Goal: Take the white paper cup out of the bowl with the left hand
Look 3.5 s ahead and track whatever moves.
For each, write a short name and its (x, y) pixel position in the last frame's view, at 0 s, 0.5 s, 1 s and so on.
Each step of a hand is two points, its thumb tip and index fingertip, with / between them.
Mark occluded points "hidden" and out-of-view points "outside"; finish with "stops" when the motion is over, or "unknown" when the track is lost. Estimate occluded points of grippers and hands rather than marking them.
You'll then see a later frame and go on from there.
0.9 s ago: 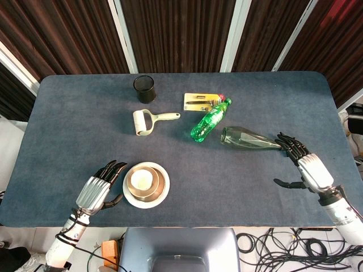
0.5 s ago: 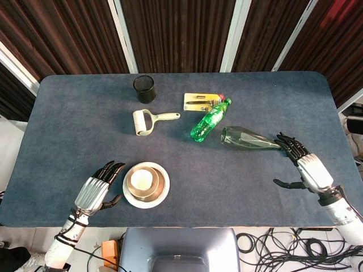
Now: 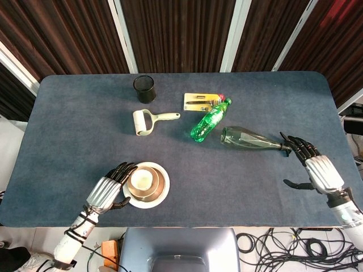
white paper cup: (142, 180) (142, 180) (142, 180) (140, 180) (134, 179) (115, 180) (94, 185) (91, 187)
left robot hand: (130, 198)/(137, 167) (146, 194)/(155, 163) (155, 190)/(164, 162) (153, 187)/(160, 166) (147, 184)/(154, 165) (128, 182)/(134, 162) (105, 188)/(110, 169) (104, 189)/(111, 160)
right robot hand: (284, 181)/(285, 141) (298, 185)/(303, 144) (315, 192)/(327, 150) (322, 198)/(337, 156) (318, 200)/(331, 159) (318, 205)/(331, 163) (319, 210)/(332, 168) (318, 210)/(330, 168)

